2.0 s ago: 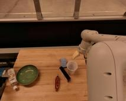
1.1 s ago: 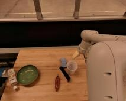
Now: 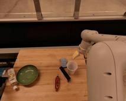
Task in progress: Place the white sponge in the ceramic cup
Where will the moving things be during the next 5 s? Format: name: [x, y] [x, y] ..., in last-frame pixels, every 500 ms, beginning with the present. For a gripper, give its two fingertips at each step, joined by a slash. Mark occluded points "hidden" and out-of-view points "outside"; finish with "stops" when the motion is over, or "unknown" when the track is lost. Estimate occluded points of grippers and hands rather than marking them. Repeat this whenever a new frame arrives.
pale blue-white sponge: [64, 62] [64, 62] [64, 62] [64, 62] [64, 62] hidden hidden hidden hidden hidden [65, 56]
robot's right gripper: [73, 60]/[84, 58] [73, 59]/[83, 57] [66, 59]/[76, 55] [62, 60]/[71, 56] [60, 62]/[69, 57] [59, 63]/[67, 58] [59, 64]/[67, 59] [58, 64]/[67, 60] [60, 64]/[65, 61] [63, 60]/[64, 60] [64, 54]/[65, 54]

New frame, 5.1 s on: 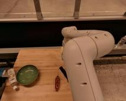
pale blue-white sponge: [65, 56] [70, 50] [74, 53] [78, 55] [78, 57] [76, 59] [74, 60] [73, 62] [73, 63] stops
robot's right gripper: [65, 52]/[66, 52] [70, 47]/[71, 47] [78, 47]/[79, 47] [81, 50]/[82, 50] [79, 52]/[80, 52] [76, 55]/[77, 55] [74, 56]/[75, 56] [74, 57]/[74, 57] [74, 58]/[74, 58] [72, 58]/[73, 58] [73, 58]/[74, 57]

